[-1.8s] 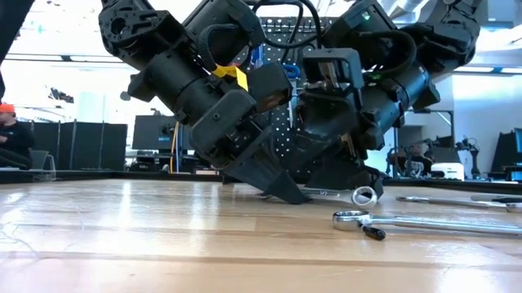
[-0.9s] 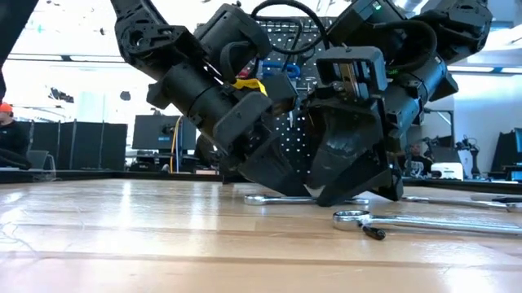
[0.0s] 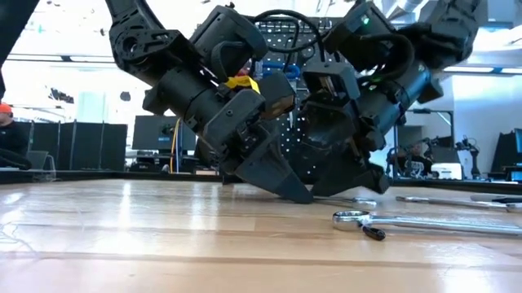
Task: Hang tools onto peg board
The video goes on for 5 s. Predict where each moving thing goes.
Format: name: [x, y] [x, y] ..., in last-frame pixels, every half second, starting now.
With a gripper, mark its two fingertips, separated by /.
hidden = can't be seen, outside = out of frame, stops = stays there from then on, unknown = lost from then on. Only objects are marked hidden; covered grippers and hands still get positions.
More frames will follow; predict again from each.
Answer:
small silver combination wrench: [316, 199] [322, 201] [326, 199] [328, 198] [330, 194] [330, 194] [329, 193] [299, 98] [270, 2] hidden hidden
robot's left gripper: [288, 243]/[288, 243] [290, 244]/[290, 244] [290, 247]/[290, 247] [291, 247]/[291, 247] [291, 248]/[291, 249] [292, 247]/[292, 247] [285, 218]/[285, 218] [226, 152]/[226, 152] [219, 142]/[219, 142] [219, 142]/[219, 142] [232, 115]/[232, 115]
robot's right gripper: [287, 192]/[304, 218] [286, 186]/[299, 215] [290, 156]/[302, 187] [320, 156]/[331, 184] [309, 198]/[323, 230] [319, 214]/[326, 229] [332, 232]/[333, 233] [310, 137]/[311, 138] [263, 11]/[264, 13] outside outside

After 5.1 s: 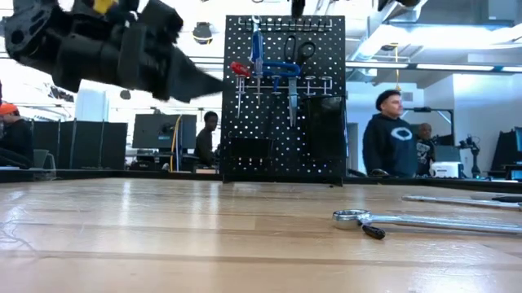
robot's left gripper: [233, 89]/[233, 89] outside outside outside outside outside outside outside outside outside outside
robot's right gripper: outside outside outside outside outside outside outside outside outside outside outside/[247, 3]

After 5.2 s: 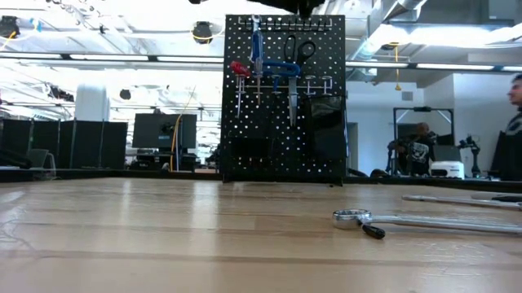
small silver combination wrench: hidden hidden hidden hidden hidden hidden hidden hidden hidden [270, 4] [267, 18]
robot's right gripper: outside outside outside/[230, 2] outside/[232, 1] outside outside outside [250, 11]/[251, 14] outside/[264, 1] [265, 14]/[265, 17] [264, 28]/[265, 31]

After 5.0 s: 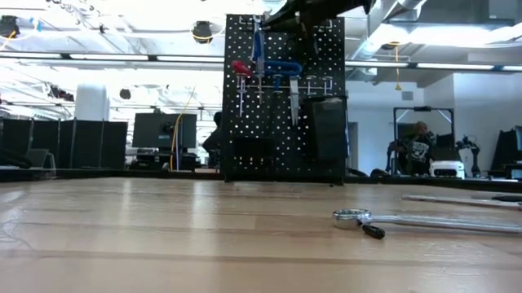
small silver combination wrench: [267, 18] [269, 7] hidden [274, 1] [272, 8] [269, 14] [268, 20] [269, 22] [269, 23] [270, 28] [270, 60]
robot's right gripper: [264, 28]/[265, 31] [264, 15]/[265, 17] [280, 7]/[280, 10] [269, 6]/[270, 9] [263, 13]/[264, 16] [263, 23]/[264, 26] [263, 30]/[264, 34] [266, 34]/[267, 39] [265, 34]/[266, 39] [262, 28]/[267, 43] [260, 21]/[266, 43]

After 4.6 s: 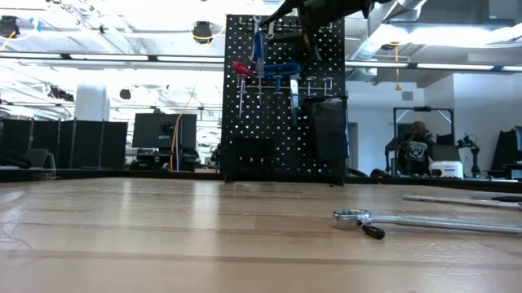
small silver combination wrench: [271, 29] [270, 68] [268, 106] [267, 139] hidden hidden hidden hidden hidden hidden hidden
robot's left gripper: outside outside outside outside outside [235, 58]/[241, 59] [245, 119]/[256, 125] [246, 134]/[258, 138] [248, 146]/[261, 150] [253, 150]/[259, 152] [259, 148]/[260, 148]
robot's right gripper: [261, 26]/[267, 43] [261, 26]/[267, 47] [259, 23]/[266, 45] outside [291, 40]/[300, 52] [384, 124]/[392, 116] [394, 128]/[401, 120] [394, 124]/[401, 117] stops

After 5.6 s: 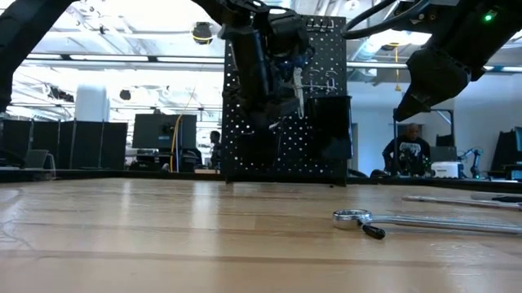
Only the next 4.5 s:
small silver combination wrench: [261, 129] [254, 124] [251, 116] [254, 87] [254, 80] [249, 96] [251, 80] [229, 40] hidden hidden
robot's left gripper: [260, 134]/[260, 134] [251, 131]/[251, 131] [247, 121]/[247, 121] [250, 87]/[250, 87] [251, 80]/[251, 80] [245, 101]/[245, 101] [248, 85]/[248, 85] [224, 62]/[224, 62] outside outside
robot's right gripper: [391, 124]/[398, 117] [391, 124]/[399, 117] [391, 124]/[399, 117] [391, 124]/[398, 117] [391, 124]/[398, 117] [389, 123]/[396, 117] [389, 123]/[396, 117] [356, 119]/[365, 116] outside/[247, 12] outside

